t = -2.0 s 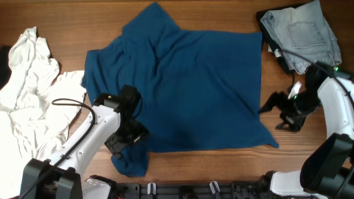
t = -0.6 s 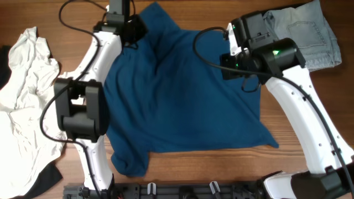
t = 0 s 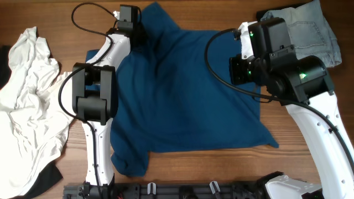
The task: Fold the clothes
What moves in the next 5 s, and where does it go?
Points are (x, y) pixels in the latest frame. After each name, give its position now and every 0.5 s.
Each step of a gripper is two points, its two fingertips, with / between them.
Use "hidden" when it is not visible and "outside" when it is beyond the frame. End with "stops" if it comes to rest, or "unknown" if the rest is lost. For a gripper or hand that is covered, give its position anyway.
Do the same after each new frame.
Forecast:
blue t-shirt: (176, 90) (159, 86) (155, 85) stops
robot's left gripper: (137, 35)/(138, 35) (92, 43)/(92, 43) (112, 41)/(128, 32) (106, 65)/(120, 56) (135, 107)/(151, 102) (131, 152)/(148, 140) (130, 175)/(147, 163) (137, 175)/(153, 163) (136, 176)/(154, 162) (134, 166)/(154, 151) (137, 156)/(137, 155)
robot's right gripper: (235, 64)/(235, 64) (237, 73)/(237, 73) (229, 69)/(251, 68) (264, 78)/(284, 86) (266, 90)/(289, 102) (254, 91)/(275, 103) (231, 118)/(246, 131) (245, 112)/(257, 125) (251, 112)/(267, 123) (240, 108)/(255, 118) (245, 116)/(246, 116)

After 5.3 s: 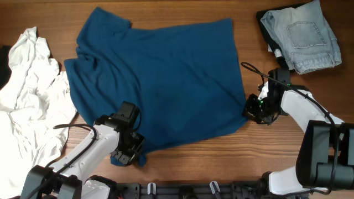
blue t-shirt: (154, 84) (158, 80) (158, 81) (160, 81) (163, 81) (163, 85) (163, 88) (163, 88) (163, 87) (164, 85) (165, 78)
robot's left gripper: (137, 155)/(137, 155) (145, 130)/(146, 129) (147, 140)/(148, 140) (143, 134)/(144, 134) (147, 128)/(148, 127) (140, 142)/(153, 136) (147, 166)/(154, 163) (145, 177)/(163, 168) (142, 157)/(142, 157) (147, 139)/(147, 138) (138, 123)/(138, 123)
robot's right gripper: (244, 115)/(245, 116) (258, 104)/(259, 104) (248, 114)/(249, 114) (259, 107)/(260, 108) (264, 106)/(265, 106) (265, 106)/(265, 106) (263, 106)/(263, 106) (262, 106)/(262, 106) (262, 106)/(262, 106) (262, 106)/(262, 106) (264, 99)/(265, 99)

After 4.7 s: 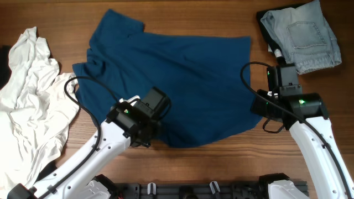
blue t-shirt: (164, 83) (165, 75) (171, 74) (178, 85) (174, 84) (171, 83) (170, 83) (170, 82) (170, 81) (173, 95) (172, 98)
robot's left gripper: (148, 131)/(148, 131) (127, 108)/(127, 108) (92, 100)/(92, 100) (93, 112)/(93, 112) (106, 131)/(106, 131) (115, 111)/(115, 111) (88, 86)/(88, 86) (107, 85)/(107, 85) (97, 89)/(97, 89) (102, 130)/(102, 130) (121, 138)/(121, 138)
robot's right gripper: (262, 105)/(262, 106) (271, 86)/(271, 86) (291, 101)/(292, 101) (281, 125)/(282, 125) (263, 154)/(263, 154) (268, 128)/(269, 129) (265, 104)/(265, 105) (264, 103)/(265, 103) (271, 107)/(272, 108) (254, 139)/(255, 139) (243, 156)/(244, 156)

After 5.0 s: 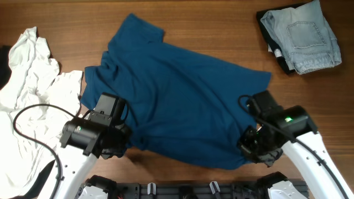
blue t-shirt: (172, 98) (172, 96) (171, 92) (169, 87) (169, 85) stops
robot's left gripper: (121, 138)/(121, 138) (118, 132)/(118, 132) (110, 111)/(110, 111) (110, 101)/(110, 101) (99, 93)/(99, 93) (97, 93)/(101, 88) (102, 79)/(111, 69) (126, 46)/(139, 38) (127, 49)/(140, 42) (132, 48)/(134, 47) (126, 34)/(145, 23)
robot's right gripper: (243, 156)/(244, 156) (266, 147)/(267, 148) (278, 132)/(278, 133) (258, 123)/(258, 123) (260, 95)/(260, 95) (249, 91)/(270, 101) (253, 73)/(268, 78) (249, 78)/(269, 83) (239, 79)/(267, 82) (243, 80)/(271, 84) (241, 72)/(270, 74)

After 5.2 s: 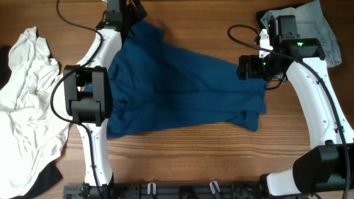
blue t-shirt: (169, 85) (169, 85) (169, 85) (170, 87) (171, 91) stops
robot's left gripper: (120, 18)/(140, 6) (115, 14)/(124, 9) (127, 34)/(142, 27) (127, 51)/(141, 44) (123, 81)/(138, 73) (121, 65)/(140, 52) (120, 65)/(140, 53) (120, 66)/(140, 54) (124, 43)/(143, 30) (118, 51)/(131, 41) (128, 49)/(132, 46)
robot's right gripper: (239, 73)/(267, 74) (231, 76)/(258, 74) (224, 82)/(251, 79) (221, 77)/(249, 73) (220, 75)/(247, 72) (238, 68)/(262, 74) (247, 71)/(266, 81) (256, 75)/(256, 75) (255, 77)/(255, 77) (255, 79)/(255, 80) (255, 81)/(255, 81)

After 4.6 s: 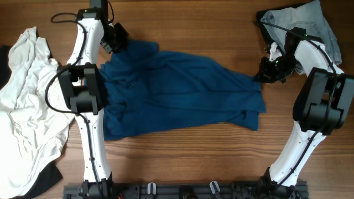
blue t-shirt: (169, 91) (169, 91) (169, 87) (167, 77) (163, 62) (159, 67) (156, 74) (157, 79) (159, 79) stops
robot's left gripper: (124, 48)/(127, 45) (129, 49)/(129, 49) (123, 39)/(123, 39) (115, 12)/(115, 12) outside (106, 15)/(106, 15) (102, 30)/(102, 30) (107, 62)/(107, 62) (135, 95)/(135, 95) (123, 78)/(129, 73) (117, 71)/(131, 62)
robot's right gripper: (255, 80)/(255, 80) (255, 81)/(255, 81) (264, 59)/(264, 60) (269, 48)/(269, 48) (271, 46)/(271, 46) (272, 49)/(272, 49) (265, 65)/(266, 65) (260, 75)/(260, 75) (260, 76)/(260, 76) (250, 70)/(270, 76) (250, 46)/(271, 52)

